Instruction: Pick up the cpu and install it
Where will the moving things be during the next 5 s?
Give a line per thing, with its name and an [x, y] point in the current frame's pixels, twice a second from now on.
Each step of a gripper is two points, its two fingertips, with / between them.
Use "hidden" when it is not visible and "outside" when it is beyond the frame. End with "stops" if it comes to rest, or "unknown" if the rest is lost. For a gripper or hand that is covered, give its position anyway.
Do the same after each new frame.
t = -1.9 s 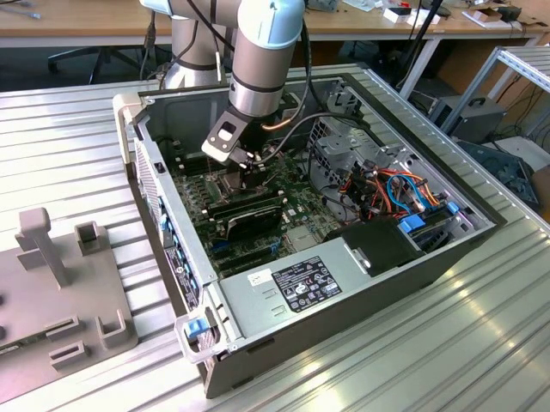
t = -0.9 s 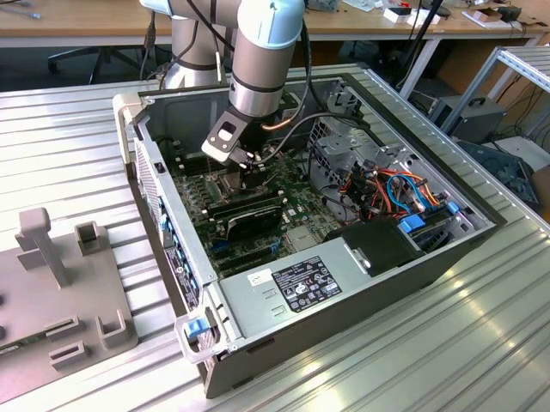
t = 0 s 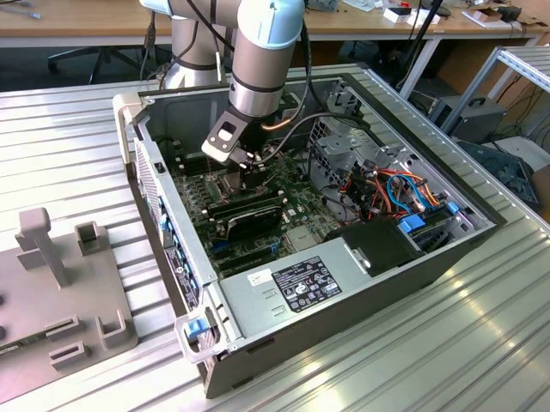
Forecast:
gripper: [244, 191]/[234, 173] [245, 192]/[233, 172] [245, 190]/[233, 171] [246, 186]/[234, 166] [246, 185]/[234, 165] [245, 183]/[235, 167] [241, 178]/[238, 173] [240, 175]/[240, 175] [240, 177]/[240, 177] stops

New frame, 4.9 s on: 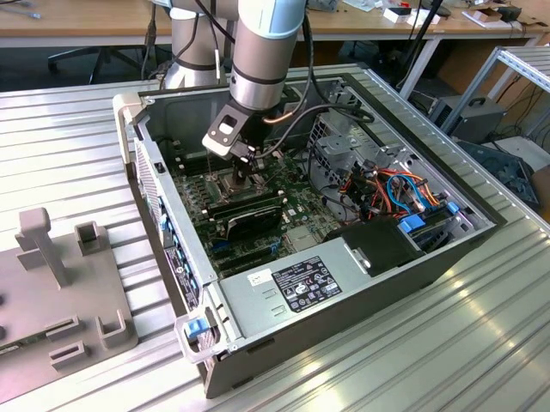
gripper: [240, 180]/[240, 180] [239, 181]/[239, 181] [239, 181]/[239, 181] [239, 182]/[239, 181] [239, 182]/[239, 181] [239, 182]/[239, 181] [240, 179]/[240, 179] [240, 176]/[240, 176] [241, 173]/[241, 173] [242, 170]/[241, 169] [242, 169]/[242, 168]

